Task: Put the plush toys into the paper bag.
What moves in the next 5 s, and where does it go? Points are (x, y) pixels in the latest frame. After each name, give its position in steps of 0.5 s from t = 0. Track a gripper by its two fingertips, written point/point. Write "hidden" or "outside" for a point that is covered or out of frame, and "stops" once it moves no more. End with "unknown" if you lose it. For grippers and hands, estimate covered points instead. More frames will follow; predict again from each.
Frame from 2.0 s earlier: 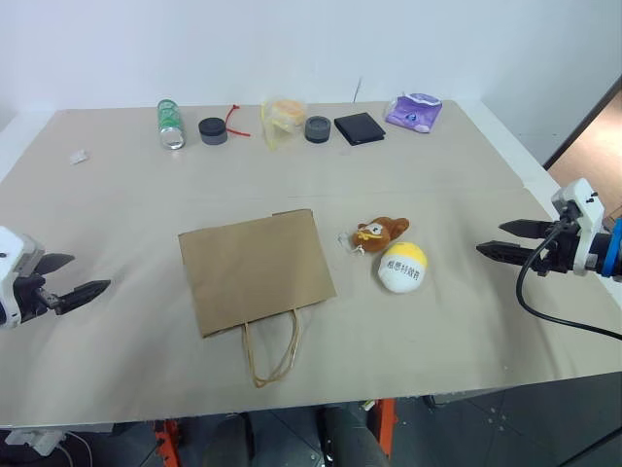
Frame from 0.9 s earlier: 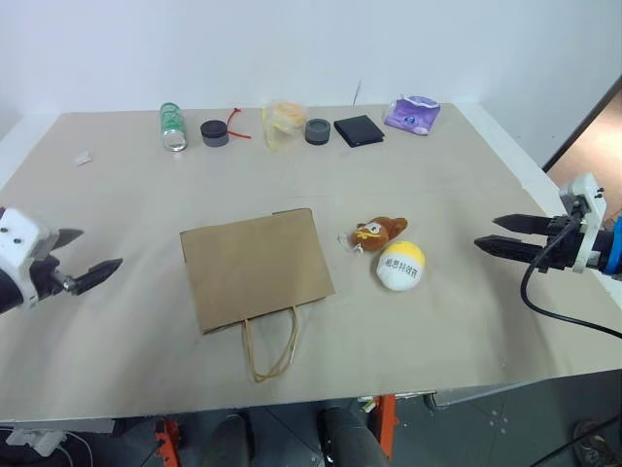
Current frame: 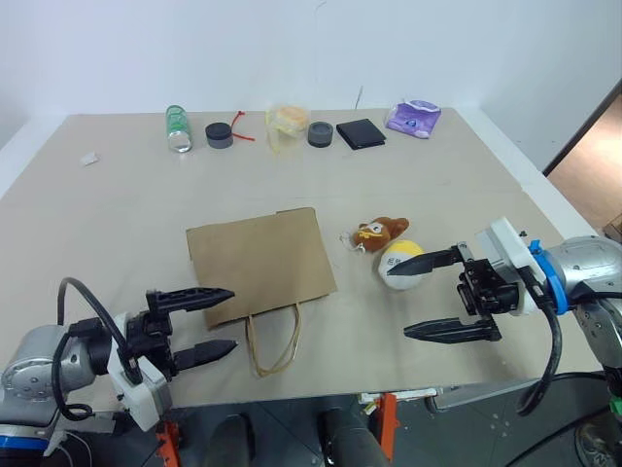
brown paper bag: (261, 268) (264, 267) (266, 266) (268, 254) (269, 242) (267, 233) (254, 224) (260, 225) stops
yellow and white capsule plush: (402, 267) (405, 267) (405, 267) (405, 267) (405, 267) (405, 267) (405, 267) (405, 267) (405, 267) (399, 230) (302, 227)
left gripper: (235, 294)/(238, 342) (256, 311)/(254, 357) (277, 302)/(276, 345) (283, 269)/(284, 296) (289, 236)/(291, 246) (282, 206)/(285, 210) (222, 119)/(228, 122) (246, 162)/(252, 166) (249, 164)/(255, 168) (241, 156)/(247, 160) (242, 155)/(248, 158)
right gripper: (386, 272)/(403, 332) (387, 271)/(404, 331) (386, 270)/(402, 328) (358, 262)/(365, 296) (329, 253)/(328, 263) (282, 243)/(278, 249) (276, 261)/(272, 265) (302, 237)/(284, 256) (415, 229)/(388, 250) (401, 218)/(389, 229) (307, 212)/(296, 228)

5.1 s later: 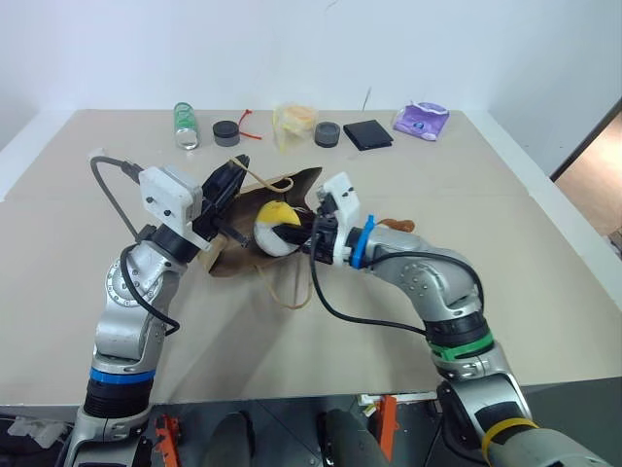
yellow and white capsule plush: (278, 229) (267, 217) (257, 226) (254, 225) stops
brown animal plush: (383, 234) (382, 234) (379, 234) (369, 229) (348, 215) (355, 227) (367, 248) (334, 226) (256, 204) (250, 233) (247, 231)
left gripper: (243, 155)/(249, 158) (243, 152)/(249, 156) (241, 149)/(247, 152) (241, 147)/(247, 150) (240, 147)/(246, 150) (240, 147)/(246, 150) (241, 147)/(247, 150) (242, 146)/(247, 149) (243, 143)/(249, 146) (237, 139)/(244, 142) (230, 135)/(237, 138)
right gripper: (284, 211)/(272, 229) (316, 193)/(298, 210) (377, 200)/(359, 216) (371, 208)/(366, 214) (351, 172)/(347, 176) (362, 202)/(357, 208) (366, 235)/(359, 242) (327, 217)/(320, 225) (252, 197)/(244, 205) (300, 189)/(276, 220) (293, 214)/(282, 254)

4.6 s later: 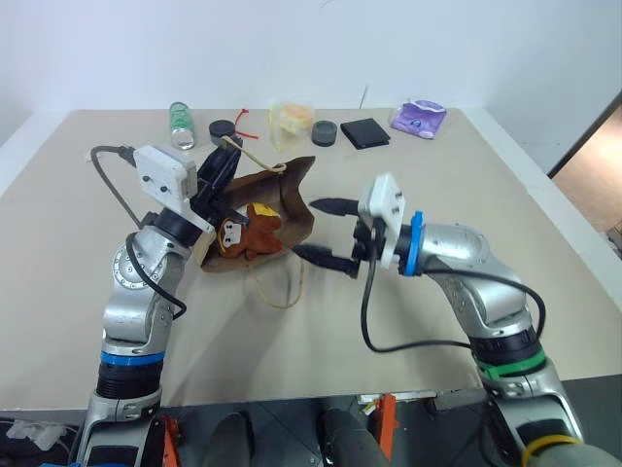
brown paper bag: (256, 214) (254, 212) (262, 212) (273, 216) (269, 217) (268, 217) (266, 216) (262, 215) (268, 215) (282, 236) (308, 290)
yellow and white capsule plush: (254, 223) (252, 221) (251, 220) hidden hidden hidden hidden hidden hidden hidden (327, 288)
brown animal plush: (250, 233) (247, 230) (258, 219) (273, 210) (264, 218) hidden hidden hidden hidden hidden hidden
left gripper: (235, 135)/(242, 138) (228, 135)/(236, 138) (224, 132)/(231, 135) (230, 141)/(240, 145) (239, 170)/(265, 187) (223, 197)/(256, 214) (212, 220)/(251, 238) (222, 224)/(252, 237) (236, 222)/(249, 227) (246, 240)/(251, 243) (259, 286)/(262, 292)
right gripper: (309, 203)/(292, 248) (289, 217)/(279, 256) (287, 194)/(283, 219) (305, 167)/(301, 176) (306, 188)/(297, 216) (279, 204)/(273, 219) (254, 216)/(251, 221) (246, 217)/(243, 222) (282, 212)/(280, 219) (360, 198)/(361, 216) (408, 184)/(417, 227)

